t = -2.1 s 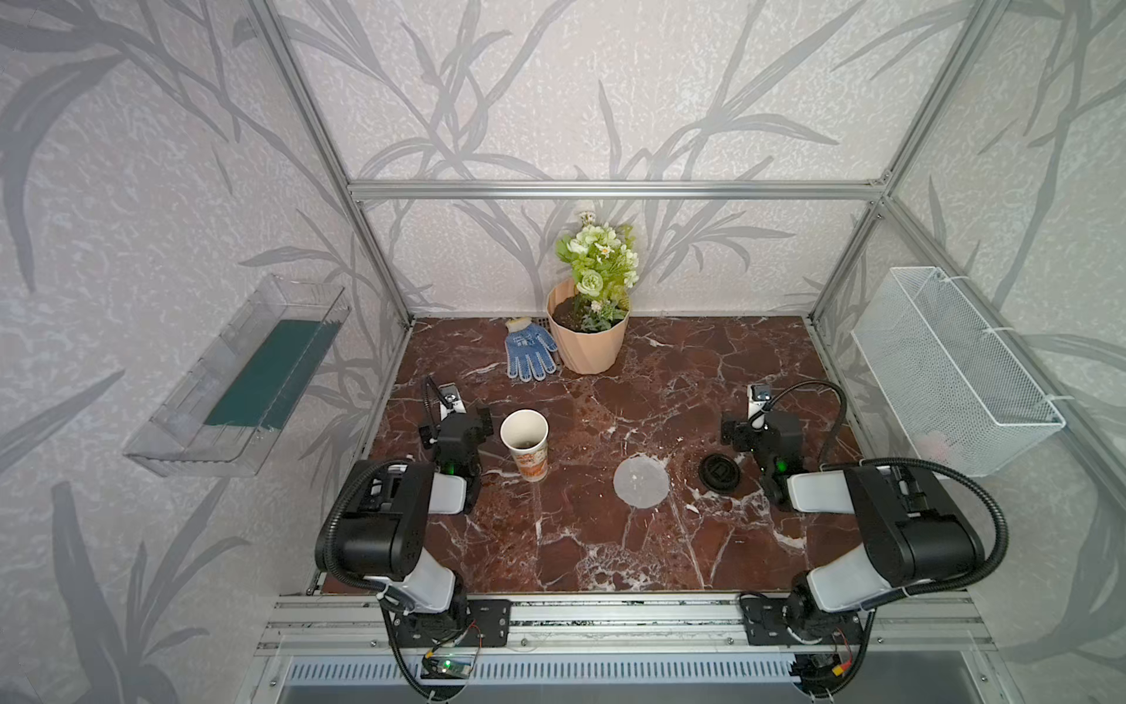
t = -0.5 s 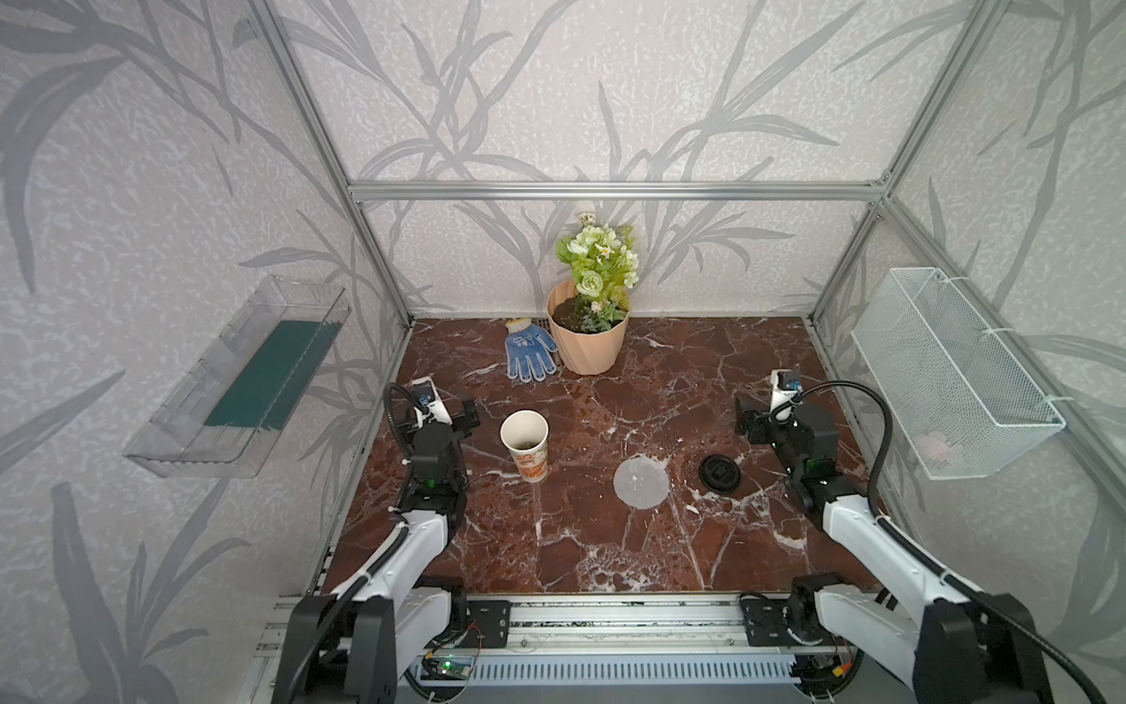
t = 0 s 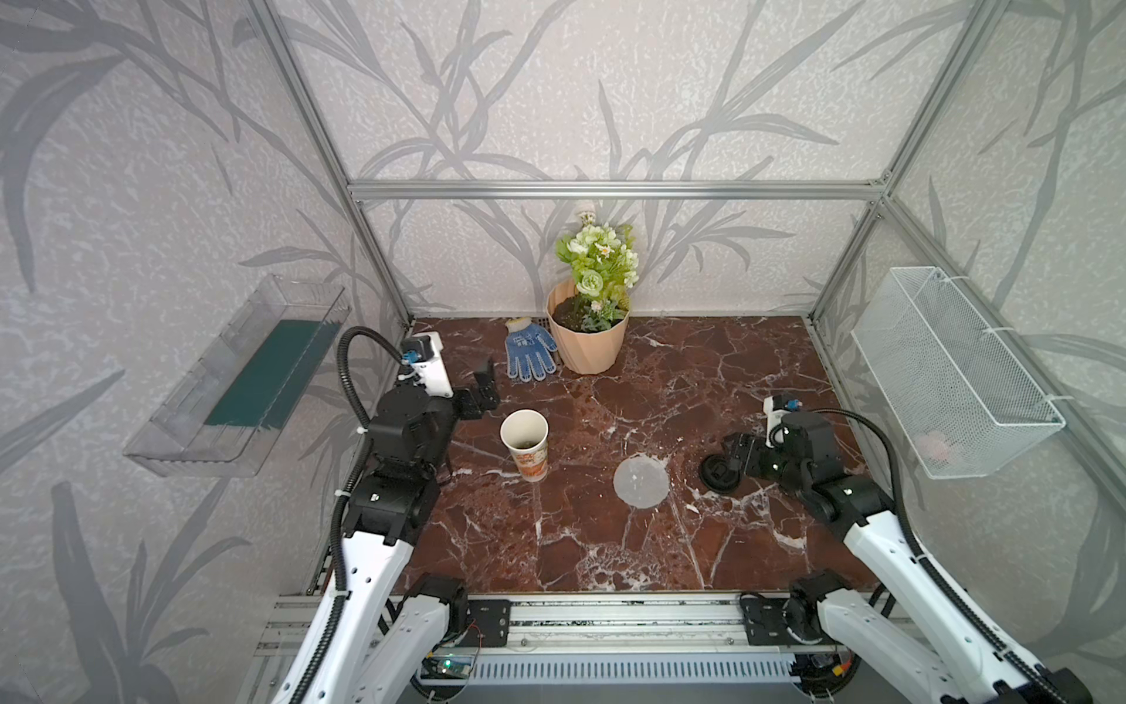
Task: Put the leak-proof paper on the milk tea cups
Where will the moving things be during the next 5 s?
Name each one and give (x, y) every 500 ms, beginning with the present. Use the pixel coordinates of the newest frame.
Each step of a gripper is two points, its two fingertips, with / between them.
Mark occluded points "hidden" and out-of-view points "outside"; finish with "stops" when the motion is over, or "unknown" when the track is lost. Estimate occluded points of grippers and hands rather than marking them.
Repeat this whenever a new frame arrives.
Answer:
round translucent leak-proof paper: (642, 480) (642, 480) (642, 480) (640, 480) (636, 479) (640, 480) (648, 466) (641, 436) (612, 409) stops
left gripper: (440, 366)/(491, 359) (625, 422)/(621, 452) (637, 448)/(620, 466) (627, 471)/(591, 471) (621, 473)/(592, 473) (625, 471)/(591, 471) (588, 416)/(564, 428) (521, 383)/(508, 412) (494, 449)/(472, 479) (512, 448)/(496, 475) (530, 448)/(514, 477)
right gripper: (727, 438)/(732, 463) (697, 458)/(693, 482) (671, 486)/(668, 500) (654, 480)/(656, 490) (646, 476)/(648, 485) (651, 479)/(652, 487) (663, 469)/(665, 475) (657, 438)/(659, 443) (629, 409)/(631, 414) stops

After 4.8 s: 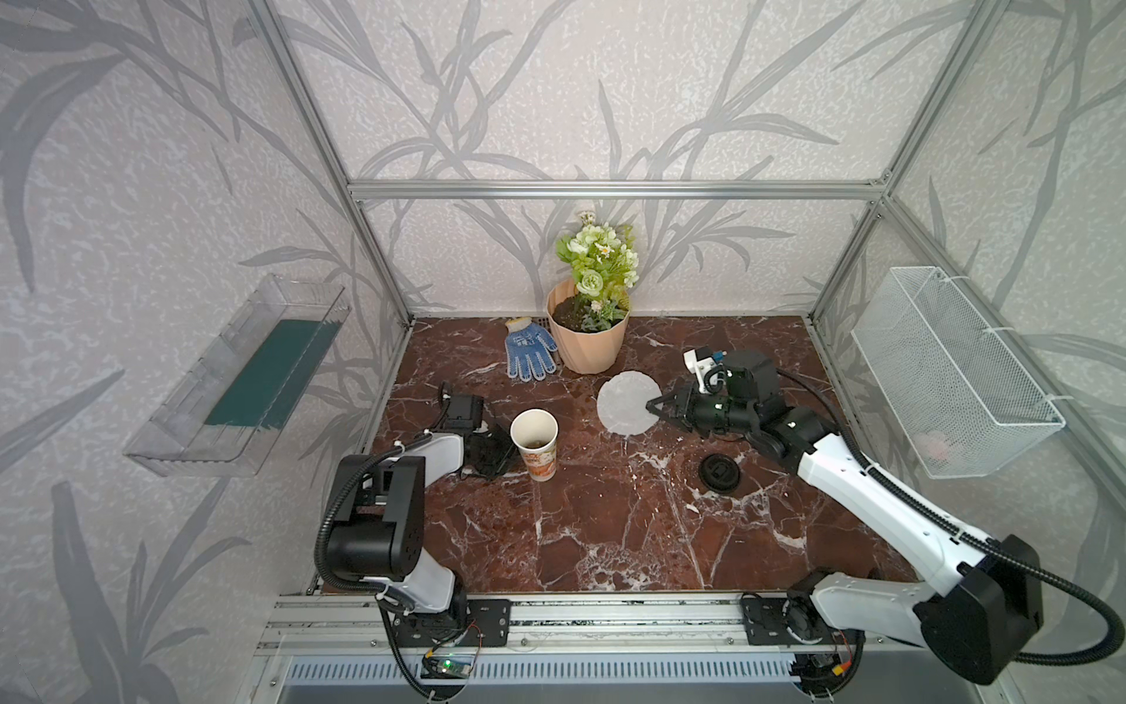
paper milk tea cup: (535, 444) (561, 445) stops
round translucent leak-proof paper: (628, 403) (602, 417) (577, 425) (570, 426) stops
left gripper: (519, 447)/(503, 475) (547, 451)/(530, 479) (544, 451)/(526, 480) (524, 443)/(502, 476) (519, 430)/(495, 466) stops
right gripper: (646, 403)/(647, 408) (619, 415)/(621, 421) (594, 422)/(596, 427) stops

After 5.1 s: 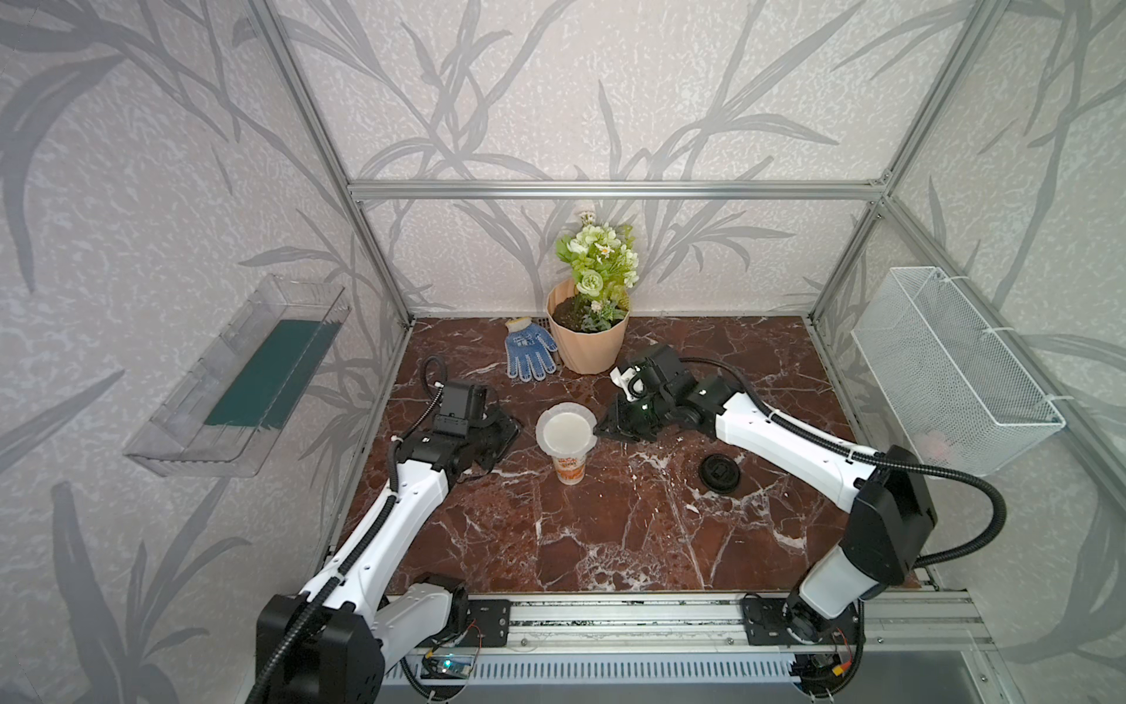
black cup lid: (720, 472) (720, 472) (720, 472) (720, 472) (720, 472) (720, 472) (720, 472) (718, 467) (716, 461) (713, 451) (706, 435)
left gripper: (519, 428)/(494, 465) (514, 428)/(489, 468) (512, 429)/(487, 470) (512, 429)/(487, 470) (512, 429)/(487, 470) (512, 429)/(487, 470) (512, 429)/(487, 470) (512, 433)/(487, 473) (512, 437)/(487, 476) (526, 442)/(507, 476) (545, 448)/(527, 477)
right gripper: (593, 426)/(595, 435) (644, 415)/(649, 428) (697, 454)/(741, 466) (695, 463)/(742, 481) (697, 465)/(741, 482) (699, 465)/(740, 480) (700, 465)/(739, 480) (699, 460)/(737, 476) (697, 454)/(736, 469) (694, 444)/(734, 460) (686, 428)/(727, 444)

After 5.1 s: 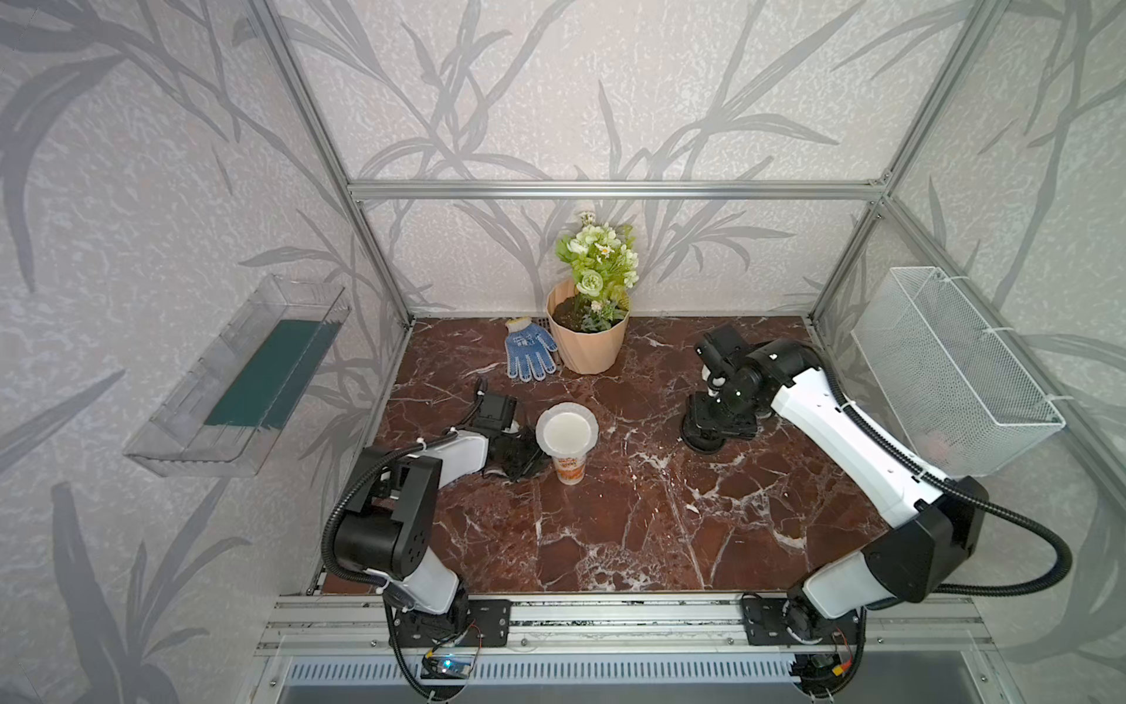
paper milk tea cup: (566, 449) (575, 451) (591, 456) stops
round translucent leak-proof paper: (566, 431) (575, 433) (591, 438) (594, 440) stops
black cup lid: (704, 431) (683, 421) (635, 419) (617, 424) (598, 428) (596, 433) (597, 438) stops
left gripper: (549, 449)/(531, 477) (560, 452)/(542, 480) (572, 454)/(551, 484) (570, 453)/(548, 482) (569, 452)/(546, 481) (565, 452)/(542, 481) (561, 452)/(537, 482) stops
right gripper: (684, 424)/(725, 440) (663, 412)/(704, 428) (616, 412)/(656, 426) (597, 417)/(639, 430) (577, 421)/(621, 434) (574, 426)/(619, 438) (575, 430)/(620, 443) stops

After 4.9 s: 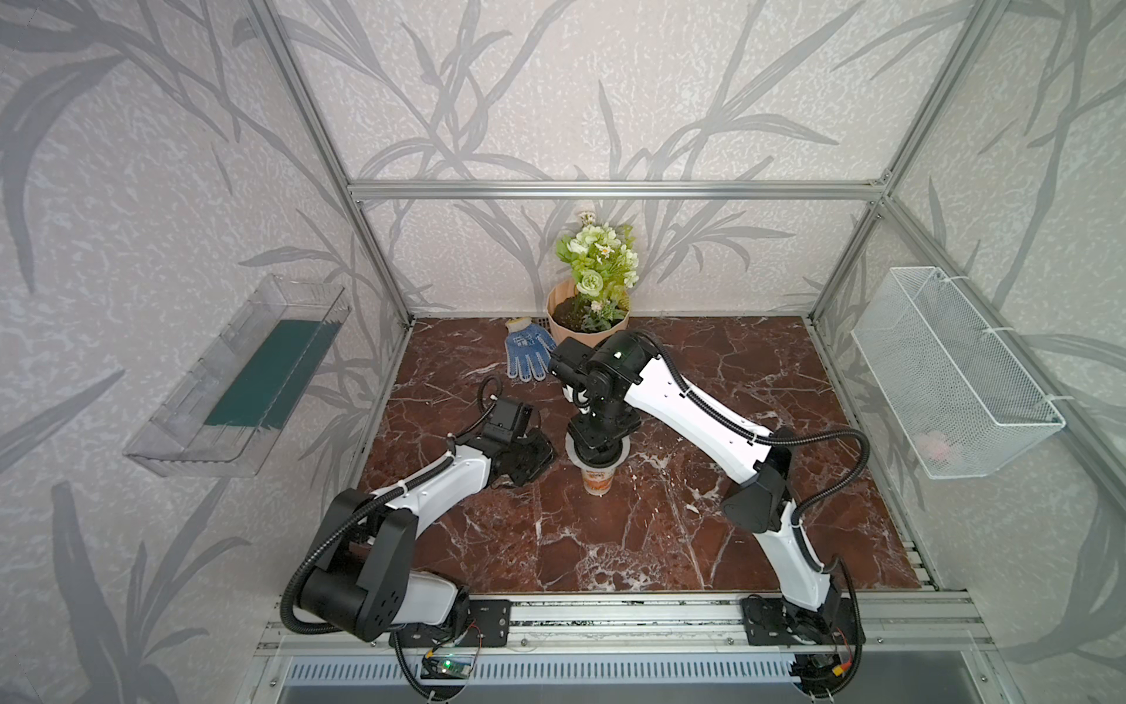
left gripper: (558, 452)/(533, 482) (552, 441)/(527, 473) (558, 430)/(537, 456) (565, 425)/(550, 451) (567, 426)/(555, 453) (576, 431)/(565, 458) (581, 429)/(569, 457) stops
right gripper: (575, 438)/(621, 451) (575, 438)/(621, 451) (578, 440)/(624, 452) (582, 441)/(627, 454) (579, 440)/(624, 452) (577, 440)/(622, 452) (575, 440)/(621, 452) (575, 439)/(621, 451) (587, 435)/(625, 451) (606, 431)/(631, 451) (626, 426)/(638, 451)

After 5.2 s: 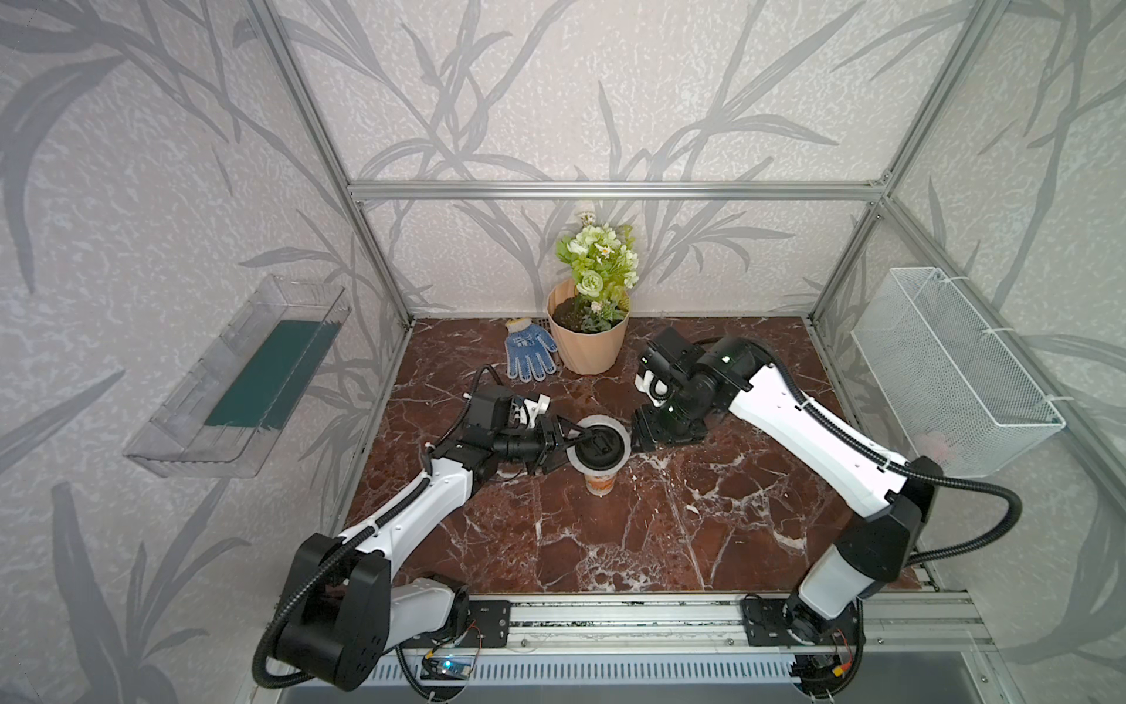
right gripper: (633, 424)/(640, 451) (630, 427)/(629, 448) (628, 428)/(625, 446) (628, 428)/(625, 445) (628, 428)/(625, 445) (628, 428)/(625, 445) (618, 433)/(633, 462) (586, 442)/(605, 466) stops

